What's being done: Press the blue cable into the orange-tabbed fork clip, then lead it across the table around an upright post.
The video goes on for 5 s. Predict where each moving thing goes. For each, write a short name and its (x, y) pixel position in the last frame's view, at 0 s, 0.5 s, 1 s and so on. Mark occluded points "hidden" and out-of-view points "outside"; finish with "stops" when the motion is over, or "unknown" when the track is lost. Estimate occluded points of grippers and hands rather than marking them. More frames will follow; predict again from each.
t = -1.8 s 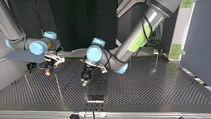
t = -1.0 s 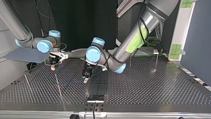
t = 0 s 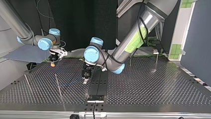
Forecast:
blue cable: (67, 84) (65, 84) (64, 84) (62, 83) (61, 81) (61, 80) (61, 78) stops
robot's left gripper: (85, 81) (86, 81) (86, 81) (86, 82) (86, 82) (86, 82) (86, 82) (87, 82) (88, 79) (89, 77) (88, 77)
robot's right gripper: (54, 63) (53, 61) (56, 57) (60, 52) (58, 50) (58, 48) (58, 47) (58, 47) (58, 47) (59, 46) (59, 44)

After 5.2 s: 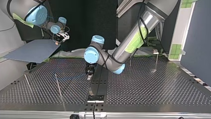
blue cable: (59, 78) (58, 79) (60, 77) (61, 75) (61, 71) (60, 70) (60, 70) (60, 70) (61, 68) (65, 62) (78, 41)
robot's left gripper: (89, 77) (89, 77) (89, 77) (83, 76) (76, 74) (73, 75) (71, 77) (77, 73) (77, 68) (62, 57) (71, 70)
robot's right gripper: (58, 43) (58, 38) (62, 40) (62, 43) stops

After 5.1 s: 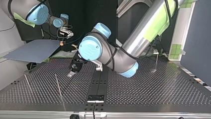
blue cable: (80, 37) (82, 37) (83, 37) (83, 38) (83, 38) (83, 38) (82, 41) (80, 43) (79, 47) (76, 50) (74, 51)
robot's left gripper: (71, 73) (75, 78) (72, 76) (76, 74) (82, 74) stops
robot's right gripper: (63, 44) (63, 44) (63, 44) (63, 44) (64, 44) (64, 44) (64, 45) (62, 47) (60, 52) (55, 60) (50, 67)

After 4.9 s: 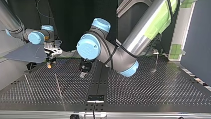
blue cable: (75, 51) (72, 51) (68, 52) (64, 53) (63, 53) (62, 56) (61, 59) (60, 62) (61, 63) (61, 63) (63, 64)
robot's left gripper: (83, 74) (83, 74) (84, 74) (83, 74) (81, 66) (70, 64) (63, 62) (61, 63) (58, 62) (66, 67) (67, 69)
robot's right gripper: (52, 65) (44, 69) (36, 69) (23, 72) (23, 74) (25, 76) (28, 76) (30, 77) (33, 77) stops

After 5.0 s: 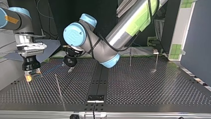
blue cable: (63, 64) (65, 68) (66, 73) (68, 82) (68, 87) (67, 90) (67, 87) (66, 85) (64, 85) (64, 85) (63, 84)
robot's left gripper: (67, 69) (71, 69) (73, 76) (77, 86) (79, 93) (78, 96) (78, 89) (79, 85) stops
robot's right gripper: (33, 77) (34, 77) (32, 77) (33, 81) (29, 87) (33, 85) (36, 83) (44, 78) (53, 72) (57, 66) (61, 62)

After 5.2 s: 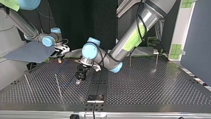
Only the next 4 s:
blue cable: (62, 84) (61, 83) (60, 82) (60, 82) (60, 80) (60, 80) (60, 79) (61, 78) (62, 78)
robot's left gripper: (78, 84) (78, 84) (78, 84) (78, 84) (79, 83) (78, 83) (79, 82) (81, 78) (90, 76)
robot's right gripper: (62, 60) (65, 55) (65, 52) (65, 51) (66, 49) stops

